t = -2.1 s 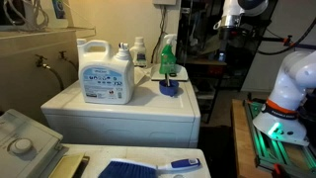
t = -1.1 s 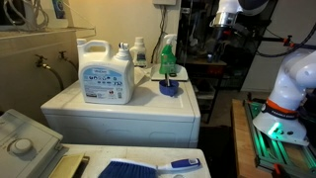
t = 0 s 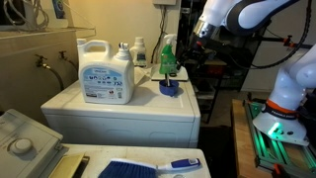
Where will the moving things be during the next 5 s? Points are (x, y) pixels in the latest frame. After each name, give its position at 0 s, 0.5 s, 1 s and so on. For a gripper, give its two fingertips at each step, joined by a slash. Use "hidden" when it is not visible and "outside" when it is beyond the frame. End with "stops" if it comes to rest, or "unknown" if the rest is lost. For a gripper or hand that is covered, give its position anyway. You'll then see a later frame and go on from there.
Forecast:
black pen: (167, 82) (167, 82) (167, 82) (167, 82) (167, 82) (167, 82) (167, 82) (167, 82) (167, 82) (165, 82) (160, 76)
gripper: (192, 72)/(178, 70) (177, 75)/(163, 73) (171, 74)/(157, 71) (169, 69)/(154, 70) (170, 69)/(155, 72) (171, 72)/(160, 74) (168, 74)/(165, 75) (170, 74)/(164, 76) (167, 76)/(162, 77) (165, 77)/(161, 78) (161, 73)/(159, 73)

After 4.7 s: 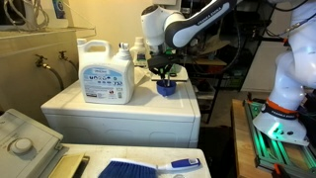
black pen: (164, 82) (158, 72) (163, 71) (168, 74) (176, 92) (185, 112) (182, 128) (178, 143) (170, 155) (162, 166) (160, 164)
gripper: (164, 77)/(162, 77) (156, 64)/(154, 64) (157, 61)/(154, 60) (160, 62)/(158, 61) (158, 74)/(157, 74) (163, 93)/(162, 94) (170, 125)/(170, 128) (155, 125)/(154, 128) (151, 150)/(150, 154) (141, 152)/(139, 156) (128, 137)/(127, 141)

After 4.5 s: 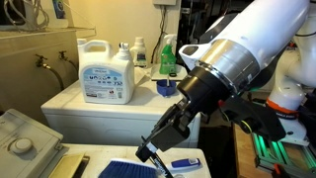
black pen: (161, 167) (160, 164) (160, 161) (159, 159) (167, 164) (174, 168) (169, 165) (162, 161) (168, 170) (170, 176) (170, 176)
gripper: (141, 153)/(139, 157) (127, 136)/(126, 140) (126, 131)/(125, 135) (139, 147)/(139, 151) (147, 156)/(148, 160) (151, 159)/(154, 164) (150, 158)/(153, 163) (139, 150)/(141, 155) (144, 163)/(146, 168) (148, 166)/outside (147, 153)/outside

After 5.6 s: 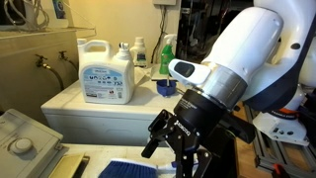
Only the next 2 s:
gripper: (144, 157)/outside (136, 161)/outside outside outside outside

